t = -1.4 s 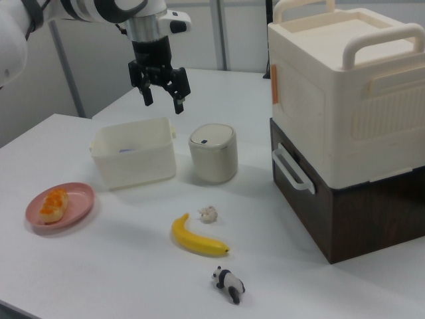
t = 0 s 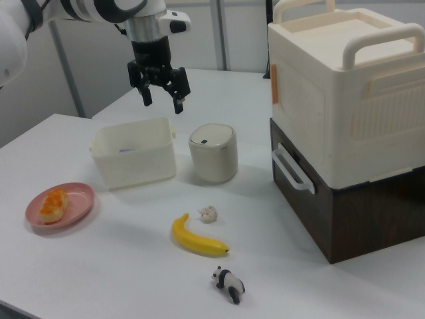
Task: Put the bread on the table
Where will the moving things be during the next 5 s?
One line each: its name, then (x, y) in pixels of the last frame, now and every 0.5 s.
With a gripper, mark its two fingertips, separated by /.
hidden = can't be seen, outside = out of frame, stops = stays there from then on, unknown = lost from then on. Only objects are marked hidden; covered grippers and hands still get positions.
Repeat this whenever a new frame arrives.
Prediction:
orange-topped bread roll: (54, 205) (54, 205) (54, 205) (54, 205) (54, 205) (54, 205) (54, 205) (55, 204) (58, 202) (61, 200) (79, 189)
gripper: (179, 112)/(151, 106) (177, 114)/(149, 108) (173, 115)/(143, 110) (119, 128)/(86, 129) (76, 163)/(45, 167) (73, 175)/(45, 177) (61, 196)/(34, 200) (61, 201)/(33, 206) (63, 209)/(44, 213) (58, 209)/(55, 210) (71, 179)/(68, 180)

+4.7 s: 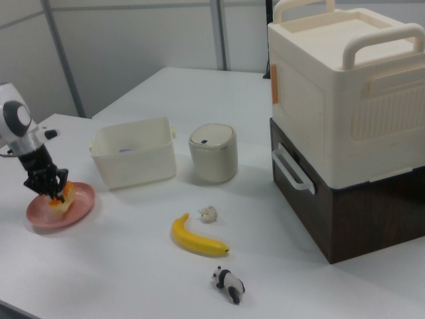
orange-topped bread roll: (62, 199) (91, 183) (117, 173) (130, 195) (131, 210) (128, 215) stops
gripper: (62, 204)/(59, 205) (77, 169)/(74, 170) (123, 179)/(120, 179) (136, 207)/(133, 207) (140, 208)/(128, 211) (149, 198)/(120, 207) (157, 161)/(129, 167) (163, 133)/(136, 132) (173, 121)/(147, 116) (176, 118)/(151, 112) (180, 118)/(155, 113)

